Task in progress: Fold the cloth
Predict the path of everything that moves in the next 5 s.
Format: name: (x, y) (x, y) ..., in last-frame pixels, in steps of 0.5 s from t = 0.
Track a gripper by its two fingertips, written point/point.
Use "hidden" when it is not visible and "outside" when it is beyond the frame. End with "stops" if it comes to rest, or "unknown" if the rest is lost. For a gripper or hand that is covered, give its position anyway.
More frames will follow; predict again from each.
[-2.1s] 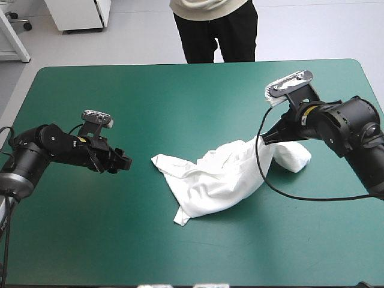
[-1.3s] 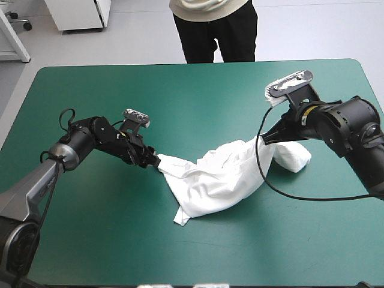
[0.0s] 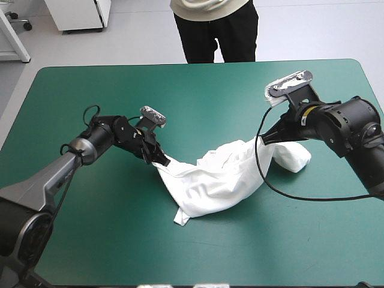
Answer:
white T-shirt: (225, 175) (207, 125) (211, 124) (215, 123) (219, 123) (217, 140) (216, 157) (215, 170) stops
left gripper: (158, 160)/(155, 163) (127, 63)/(123, 68) (103, 42)/(99, 47) (79, 24)/(76, 28) (56, 5)/(52, 9) (90, 35)/(86, 38) (125, 66)/(122, 69) (147, 80)/(142, 90) (135, 72)/(127, 93) (118, 111)/(110, 133) (117, 195)/(107, 216)
right gripper: (262, 136)/(264, 140) (299, 79)/(301, 84) outside outside outside outside outside (280, 70)/(283, 79) (295, 46)/(299, 67) (315, 58)/(318, 84) (319, 120)/(320, 146)

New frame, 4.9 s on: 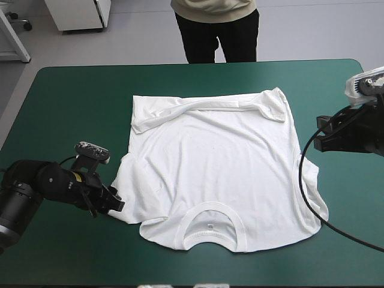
white T-shirt: (215, 172) (215, 172) (215, 172) (215, 172) (215, 172) (214, 167) (213, 159) (212, 151) (220, 116) (199, 111) (210, 145)
left gripper: (116, 191)/(107, 213) (118, 206)/(110, 225) (124, 201)/(116, 219) (123, 209)/(119, 216) (122, 212)/(120, 215) (119, 193)/(117, 196) (114, 163)/(111, 167) (108, 133)/(106, 137) (89, 86)/(86, 90) outside outside
right gripper: (319, 120)/(320, 146) (317, 120)/(318, 146) (316, 124)/(318, 149) (324, 167)/(328, 191) (316, 194)/(321, 216) (312, 185)/(316, 202) (316, 160)/(319, 171) (320, 134)/(322, 140) (336, 78)/(338, 83) outside outside

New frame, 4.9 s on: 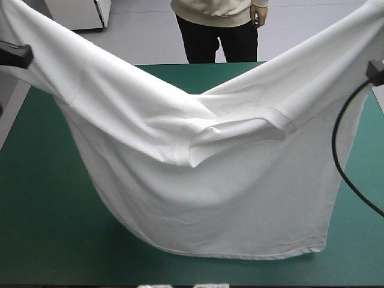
white T-shirt: (207, 143) (221, 155) (222, 157) (224, 159) (226, 161) (226, 161) (225, 161) (224, 161) (224, 161) (225, 152) (225, 135)
left gripper: outside (112, 44)/(109, 48) (116, 76)/(112, 85) (121, 109)/(114, 124) (125, 142)/(117, 162) (134, 170)/(126, 189) (139, 195)/(132, 211) (130, 203)/(127, 206) (130, 203)/(127, 206) (128, 180)/(125, 184) (123, 138)/(120, 142)
right gripper: outside (316, 50)/(318, 55) (318, 66)/(321, 77) (320, 82)/(323, 100) (322, 98)/(326, 123) (322, 116)/(325, 141) (321, 133)/(324, 158) (319, 166)/(323, 190) (314, 203)/(318, 225) (314, 192)/(317, 209) (319, 147)/(322, 159)

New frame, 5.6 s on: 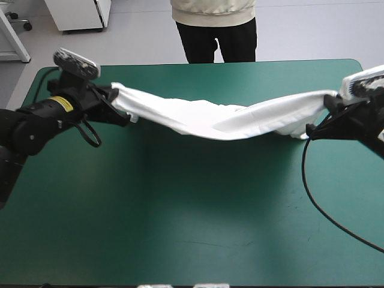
white T-shirt: (225, 116) (217, 121) (209, 126) (203, 102) (198, 43) (194, 47) (196, 90) (200, 111) (202, 128) (202, 138) (202, 139)
left gripper: (118, 91)/(115, 95) outside outside outside outside outside (114, 106)/(111, 109) (112, 149)/(109, 153) (108, 187)/(105, 190) (112, 197)/(106, 207) (121, 161)/(114, 180)
right gripper: (325, 98)/(328, 103) outside outside outside outside outside (290, 83)/(292, 87) (291, 144)/(293, 147) (293, 188)/(296, 191) (295, 194)/(298, 205) (298, 167)/(302, 189)

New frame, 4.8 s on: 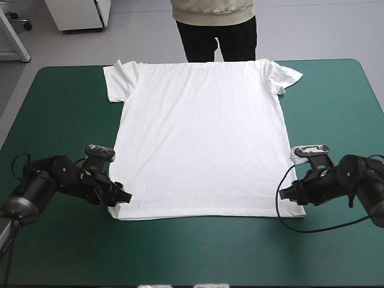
white T-shirt: (202, 139) (202, 139) (202, 139) (202, 139) (202, 139) (202, 139) (202, 139) (202, 139) (202, 139) (205, 121) (203, 113)
left gripper: (122, 186)/(110, 206) (121, 128)/(118, 147) (126, 107)/(123, 123) (131, 109)/(129, 118) (131, 113)/(130, 116) (131, 113)/(130, 116) (131, 113)/(130, 116) (131, 114)/(129, 117) (129, 114)/(127, 117) (115, 78)/(113, 83) (91, 56)/(89, 61)
right gripper: (294, 183)/(299, 204) (302, 147)/(306, 169) (300, 136)/(304, 158) (299, 136)/(304, 158) (295, 119)/(299, 140) (282, 97)/(286, 114) (273, 95)/(276, 109) (271, 103)/(274, 114) (272, 108)/(274, 111) (292, 65)/(294, 69) (304, 50)/(306, 54)

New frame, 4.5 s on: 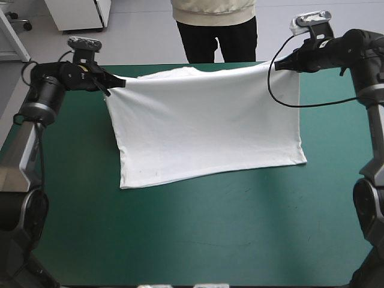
white T-shirt: (205, 121) (203, 113) (198, 93) (192, 57) (190, 104) (196, 132) (201, 146) stops
left gripper: (115, 79)/(113, 83) (91, 56)/(89, 61) (80, 38)/(78, 42) (89, 26)/(88, 30) (111, 117)/(109, 121) (113, 162)/(110, 165) (110, 181)/(108, 184) (116, 175)/(111, 183) (117, 144)/(110, 162) (100, 120)/(99, 138) (103, 118)/(105, 131)
right gripper: (292, 65)/(294, 69) (304, 50)/(306, 54) (305, 39)/(307, 44) (290, 36)/(292, 41) (277, 116)/(279, 120) (284, 159)/(286, 163) (293, 181)/(296, 184) (294, 176)/(298, 186) (295, 149)/(301, 169) (297, 136)/(302, 158) (298, 137)/(303, 159)

